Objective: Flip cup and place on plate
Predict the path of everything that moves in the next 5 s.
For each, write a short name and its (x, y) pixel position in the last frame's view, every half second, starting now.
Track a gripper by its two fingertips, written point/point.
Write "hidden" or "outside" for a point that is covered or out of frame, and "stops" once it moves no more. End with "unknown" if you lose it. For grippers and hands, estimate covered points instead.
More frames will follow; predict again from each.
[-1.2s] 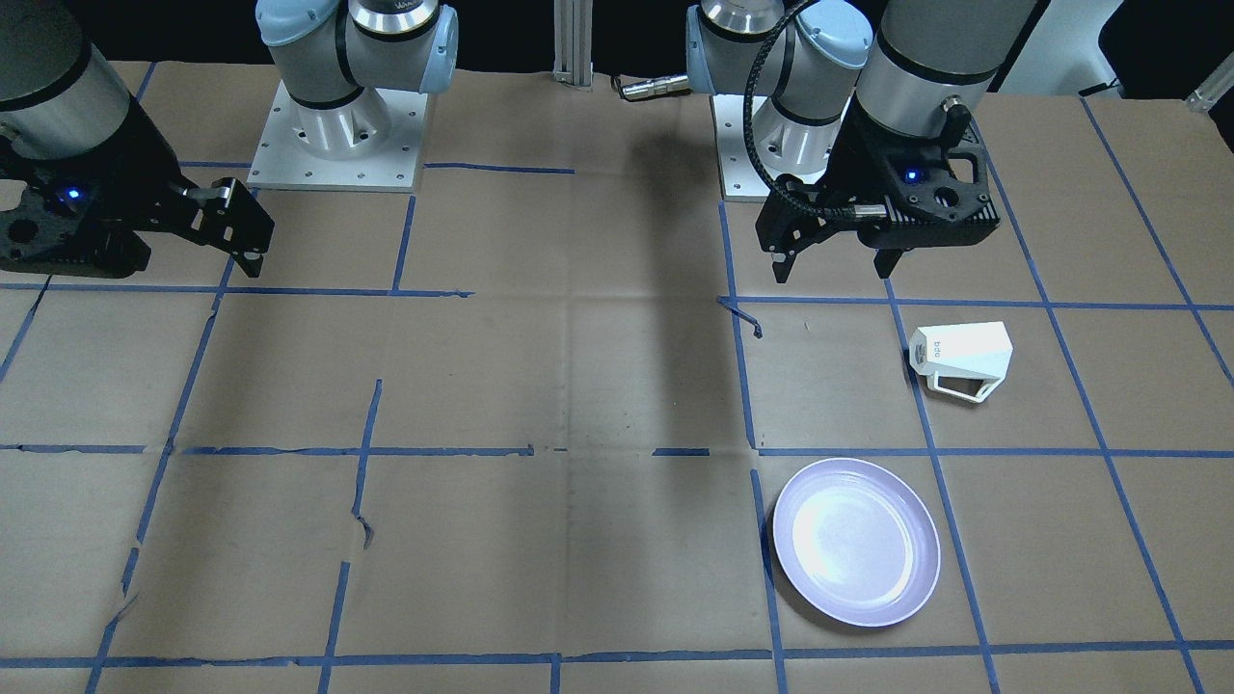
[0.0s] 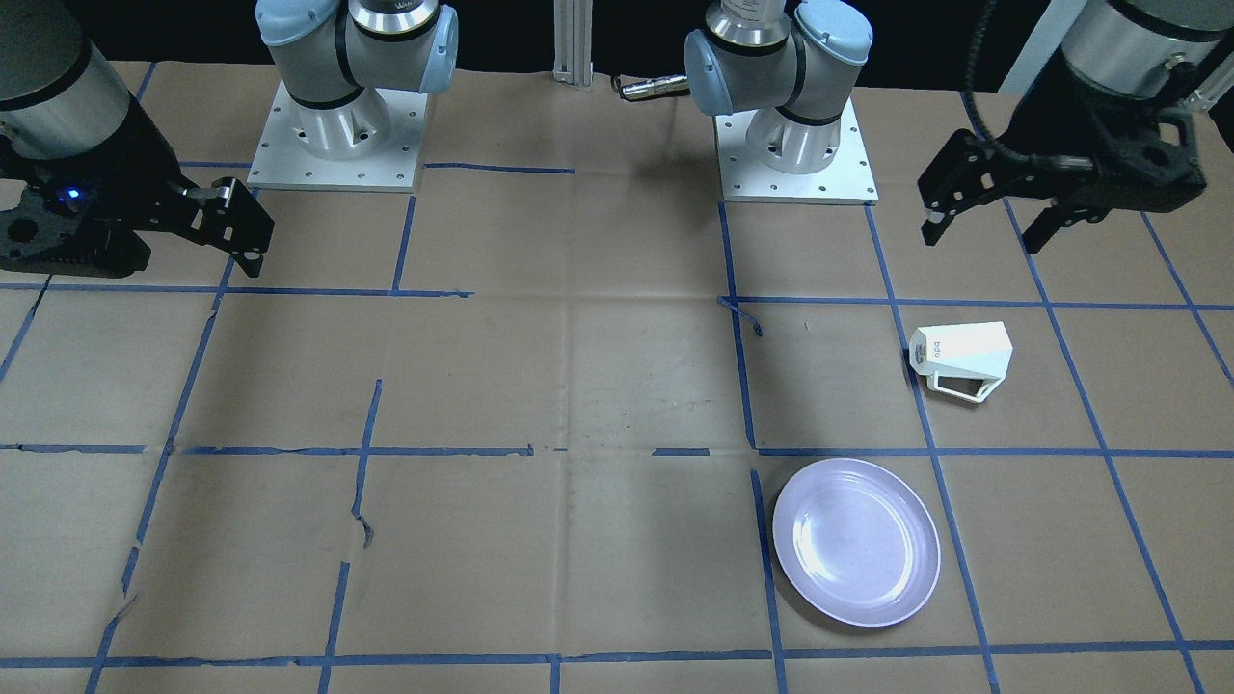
white faceted cup with handle: (962, 355) (962, 355) (962, 355) (962, 355) (962, 355) (962, 355) (963, 354) (965, 352) (968, 349) (949, 405) (926, 470)
robot's left gripper: (1022, 247)/(929, 240) (1124, 217)/(1042, 201) (1183, 241)/(1121, 210) (1166, 312)/(1128, 275) (1080, 343)/(1067, 305) (1023, 352)/(1022, 316) (987, 350)/(990, 320) (978, 341)/(978, 335) (988, 335)/(987, 333) (942, 375)/(940, 373) (906, 442)/(903, 440)

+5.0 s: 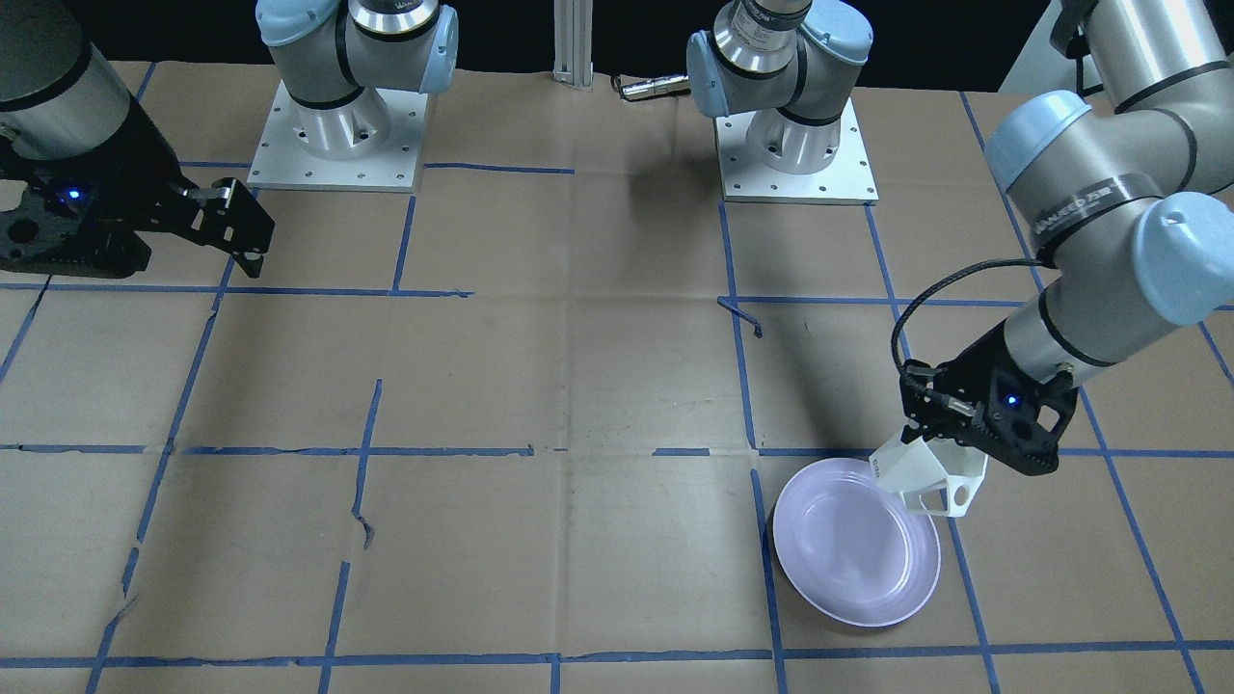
white faceted cup with handle: (927, 468) (900, 497) (873, 525) stops
robot's left gripper: (908, 438)/(905, 437) (867, 485)/(864, 483) (841, 502)/(835, 499) (886, 487)/(821, 460) (900, 385)/(810, 369) (901, 298)/(806, 293) (910, 267)/(813, 262) stops

